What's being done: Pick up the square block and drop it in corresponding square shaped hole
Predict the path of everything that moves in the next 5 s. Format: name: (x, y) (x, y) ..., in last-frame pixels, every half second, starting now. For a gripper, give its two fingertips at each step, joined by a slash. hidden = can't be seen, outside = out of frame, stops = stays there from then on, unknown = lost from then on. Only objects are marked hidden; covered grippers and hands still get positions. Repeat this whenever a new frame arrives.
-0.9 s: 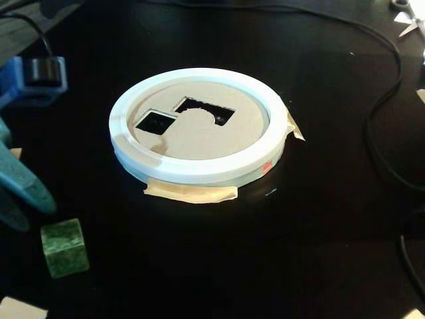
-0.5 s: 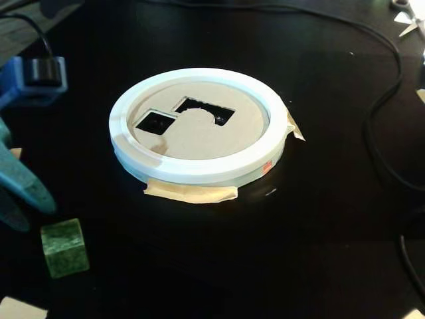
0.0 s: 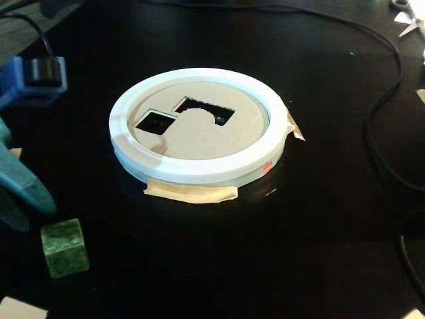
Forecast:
green square block: (64, 248) (64, 248) (64, 248) (64, 248) (64, 248) (64, 248) (64, 248) (64, 248) (63, 242) (63, 223) (71, 197)
gripper: (30, 215)/outside (30, 215)/outside (29, 197)/(1, 217) (18, 173)/outside (47, 154)/(15, 121) (59, 180)/(25, 124) (47, 211)/(26, 142) (60, 228)/(36, 157) (62, 237)/(48, 195) (62, 239)/(51, 206) (70, 231)/(59, 201)

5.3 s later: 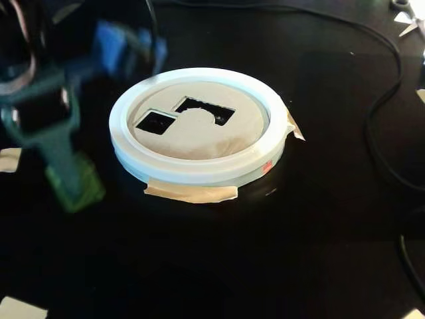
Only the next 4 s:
green square block: (75, 182) (113, 119) (141, 94) (149, 107) (154, 118) stops
gripper: (79, 189)/(64, 166) (130, 88)/(103, 82) (145, 94)/(114, 87) (149, 116)/(119, 108) (150, 102)/(86, 89) (128, 71)/(44, 59) (71, 112)/outside (23, 159)/outside (27, 197)/outside

